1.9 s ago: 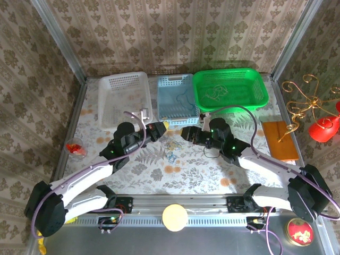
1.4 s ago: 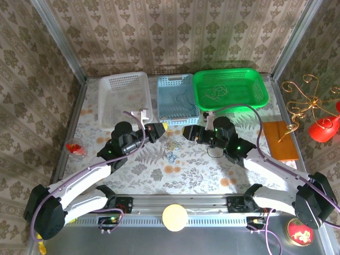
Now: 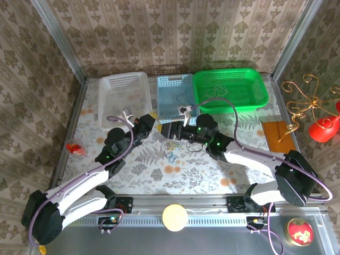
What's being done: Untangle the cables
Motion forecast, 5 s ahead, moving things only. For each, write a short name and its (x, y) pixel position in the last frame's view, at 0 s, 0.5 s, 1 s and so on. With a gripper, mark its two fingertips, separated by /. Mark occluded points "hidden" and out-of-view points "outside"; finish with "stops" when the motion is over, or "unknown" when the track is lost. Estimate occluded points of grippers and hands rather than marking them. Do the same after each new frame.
thin yellow cable: (158, 122) (160, 119) (163, 117) (144, 90) (134, 95) (135, 100) stops
robot's left gripper: (155, 114)/(155, 114) (156, 114)/(156, 114) (154, 107)/(154, 107) (140, 85)/(140, 85) (131, 87)/(131, 87) (121, 85)/(131, 81) (128, 89)/(141, 86) (142, 128)/(156, 126) (140, 130)/(155, 127) stops
robot's right gripper: (158, 127)/(164, 126) (158, 127)/(158, 127) (171, 134)/(171, 134) (176, 130)/(182, 130) (189, 128)/(197, 129) (192, 133)/(200, 134) (186, 140)/(195, 142) (177, 147)/(185, 148) (171, 146)/(179, 147) (172, 144)/(175, 145) (174, 140)/(180, 142)

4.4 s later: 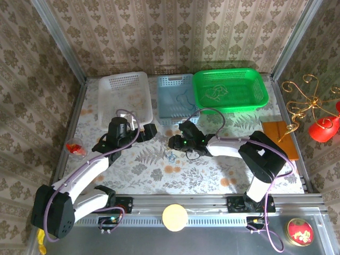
thin yellow cable: (171, 146) (171, 145) (171, 145) (170, 145) (170, 146) (170, 145) (171, 145) (172, 143) (172, 142) (174, 135) (169, 118)
thin blue cable: (171, 156) (172, 155) (173, 155) (175, 155) (177, 155) (182, 157) stops
thin white cable: (169, 152) (169, 152) (170, 152) (172, 152) (175, 153) (178, 155) stops
robot's left gripper: (141, 130)/(155, 127) (142, 131)/(157, 128) (143, 131)/(157, 129) (143, 131)/(158, 129) (147, 137)/(160, 135) (156, 140)/(166, 139) (159, 139)/(168, 139) (166, 136)/(172, 137) (171, 134)/(171, 134) (172, 125)/(172, 125) (171, 118)/(171, 118)
robot's right gripper: (170, 144)/(175, 145) (175, 141)/(179, 142) (172, 141)/(178, 143) (172, 141)/(173, 141) (174, 136)/(174, 136) (175, 135)/(175, 135) (175, 131)/(175, 131) (175, 130)/(175, 130) (175, 130)/(175, 131) (179, 136)/(186, 138) (179, 134)/(186, 135)

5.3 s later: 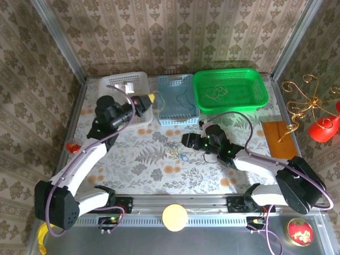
thin yellow cable: (159, 103) (139, 103) (132, 105) stops
robot's left gripper: (153, 96)/(153, 96) (123, 86)/(123, 86) (114, 85)/(122, 82) (119, 84)/(133, 80) (147, 128)/(161, 128) (161, 150)/(172, 154) (167, 147)/(175, 150) (169, 147)/(176, 150) (171, 147)/(176, 150) (173, 148)/(174, 148) (173, 145)/(173, 145)
robot's right gripper: (182, 137)/(190, 139) (188, 135)/(196, 136) (190, 136)/(198, 138) (189, 139)/(198, 141) (185, 144)/(193, 145) (184, 146)/(191, 147) (185, 148)/(192, 149) (185, 148)/(192, 148) (185, 148)/(192, 148) (183, 150)/(190, 151) (179, 151)/(185, 152)

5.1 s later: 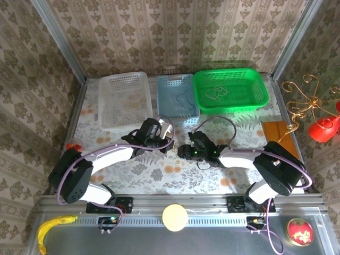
thin yellow cable: (175, 149) (173, 139) (175, 134) (174, 131) (176, 127) (178, 124) (179, 118) stops
thin blue cable: (182, 154) (178, 149) (173, 144) (175, 143) (176, 143) (180, 140) (178, 137) (177, 140) (176, 138) (178, 142) (176, 149)
thin white cable: (178, 152) (174, 149) (175, 142) (175, 141) (178, 138) (180, 135) (181, 132) (180, 135) (178, 134) (180, 138) (182, 150)
robot's left gripper: (174, 143)/(174, 143) (171, 132)/(171, 132) (169, 124)/(169, 124) (169, 122)/(169, 122) (171, 119)/(171, 119) (173, 116)/(173, 116) (172, 108)/(172, 108) (171, 108)/(171, 108) (171, 107)/(171, 107) (173, 108)/(173, 108) (173, 102)/(173, 102)
robot's right gripper: (179, 152)/(185, 152) (179, 152)/(185, 152) (179, 149)/(186, 150) (180, 142)/(189, 141) (176, 136)/(184, 136) (177, 137)/(183, 138) (183, 145)/(189, 146) (182, 140)/(190, 141) (183, 132)/(192, 131) (174, 124)/(178, 124) (182, 145)/(186, 145)

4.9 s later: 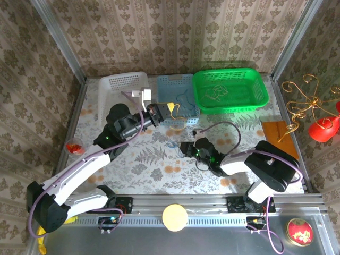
robot's left gripper: (173, 104)/(173, 105) (171, 103)/(171, 103) (169, 104)/(169, 104) (170, 104)/(170, 104) (170, 106)/(170, 106) (163, 97)/(163, 97) (150, 93)/(154, 93) (158, 115)/(163, 114) (164, 124)/(169, 121) (167, 123)/(170, 120) (168, 122)/(171, 120)
robot's right gripper: (182, 143)/(185, 143) (182, 136)/(188, 136) (184, 127)/(193, 125) (175, 124)/(185, 122) (179, 116)/(183, 115) (183, 127)/(184, 127) (181, 124)/(181, 124) stops

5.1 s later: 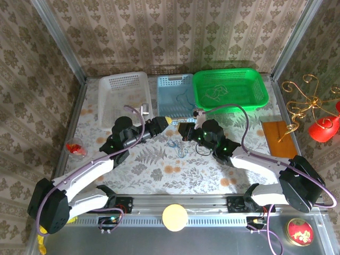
thin yellow cable: (175, 121) (175, 122) (164, 105) (145, 92) (138, 100) (135, 103) stops
thin blue cable: (177, 148) (177, 148) (177, 148) (177, 148) (177, 148) (177, 148) (177, 148) (178, 147) (179, 146) (182, 142) (185, 138)
thin white cable: (182, 151) (182, 151) (182, 151) (182, 151) (182, 151) (182, 151) (183, 151) (183, 151) (184, 150) (185, 144) (187, 138)
robot's left gripper: (168, 122)/(171, 120) (170, 120)/(170, 120) (160, 98)/(160, 98) (130, 75)/(130, 75) (120, 82)/(122, 81) (117, 86)/(127, 81) (134, 96)/(147, 95) (148, 128)/(161, 127) (155, 138)/(169, 138) (159, 137)/(172, 138) (165, 137)/(175, 135)
robot's right gripper: (179, 124)/(179, 124) (178, 125)/(179, 125) (178, 128)/(180, 127) (179, 133)/(186, 133) (186, 129)/(195, 130) (186, 126)/(196, 127) (182, 141)/(191, 141) (181, 148)/(191, 148) (187, 148)/(188, 148) (190, 137)/(190, 137) (191, 135)/(192, 135)

